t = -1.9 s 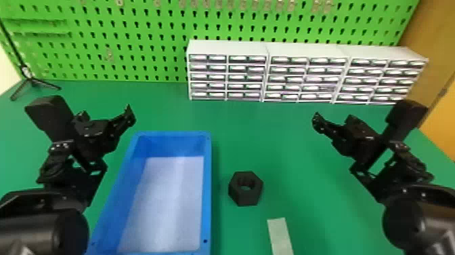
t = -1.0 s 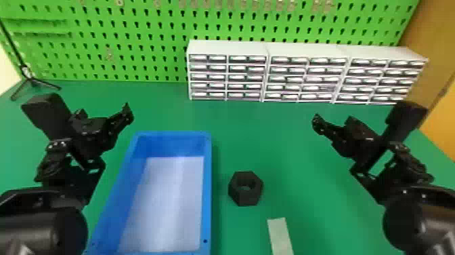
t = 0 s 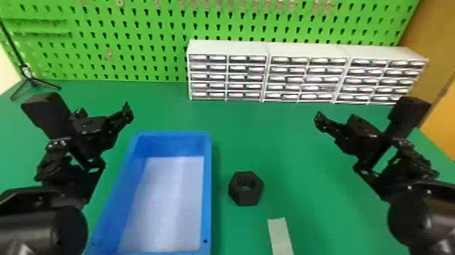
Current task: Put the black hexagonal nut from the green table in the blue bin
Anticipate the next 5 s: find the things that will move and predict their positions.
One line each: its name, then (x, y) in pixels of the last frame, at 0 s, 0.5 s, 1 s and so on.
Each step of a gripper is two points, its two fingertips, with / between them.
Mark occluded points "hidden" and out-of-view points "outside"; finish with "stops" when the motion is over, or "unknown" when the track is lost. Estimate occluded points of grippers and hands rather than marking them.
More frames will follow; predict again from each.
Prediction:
robot's right gripper: (317, 113)/(348, 115) (317, 116)/(349, 119) (303, 130)/(335, 130) (293, 152)/(327, 149) (277, 160)/(311, 154) (271, 162)/(305, 153) (270, 161)/(304, 153) (270, 162)/(303, 154) (268, 164)/(300, 155) (262, 162)/(294, 154) (253, 159)/(282, 151)

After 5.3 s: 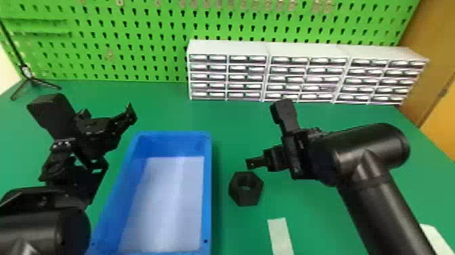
robot's right gripper: (247, 163)/(276, 154) (241, 171)/(269, 162) (241, 175)/(268, 167) (242, 179)/(269, 170) (245, 183)/(272, 173) (246, 185)/(273, 176) (247, 187)/(274, 178) (247, 187)/(274, 178) (247, 187)/(271, 178) (252, 185)/(262, 181) (251, 184)/(261, 180)

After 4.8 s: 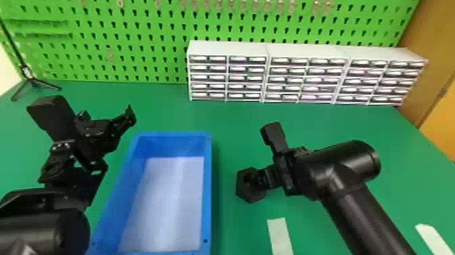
black hexagonal nut: (252, 185) (253, 180) (262, 150) (272, 112) (241, 93) (201, 93) (174, 110) (159, 123) (157, 132) (155, 140) (157, 169)
robot's right gripper: (252, 185)/(262, 181) (252, 178)/(262, 175) (265, 149)/(270, 148) (275, 108)/(281, 108) (259, 72)/(264, 72) (204, 88)/(209, 87) (174, 106)/(180, 105) (161, 116)/(168, 114) (154, 124)/(175, 116) (157, 136)/(177, 129) (164, 145)/(184, 138)

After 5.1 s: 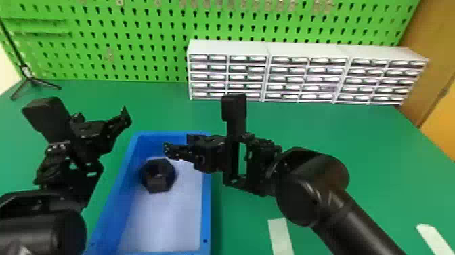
robot's left gripper: (80, 113)/(122, 108) (78, 113)/(121, 107) (76, 113)/(118, 107) (71, 114)/(114, 108) (70, 114)/(113, 107) (68, 114)/(111, 107) (69, 114)/(113, 107) (75, 114)/(118, 108) (79, 115)/(121, 109) stops
robot's right gripper: (164, 145)/(184, 138) (176, 136)/(195, 129) (205, 123)/(224, 117) (241, 117)/(260, 114) (286, 117)/(307, 117) (324, 126)/(345, 130) (335, 128)/(356, 132) (325, 125)/(346, 128) (318, 128)/(339, 131) (316, 132)/(336, 135) (315, 131)/(335, 134)

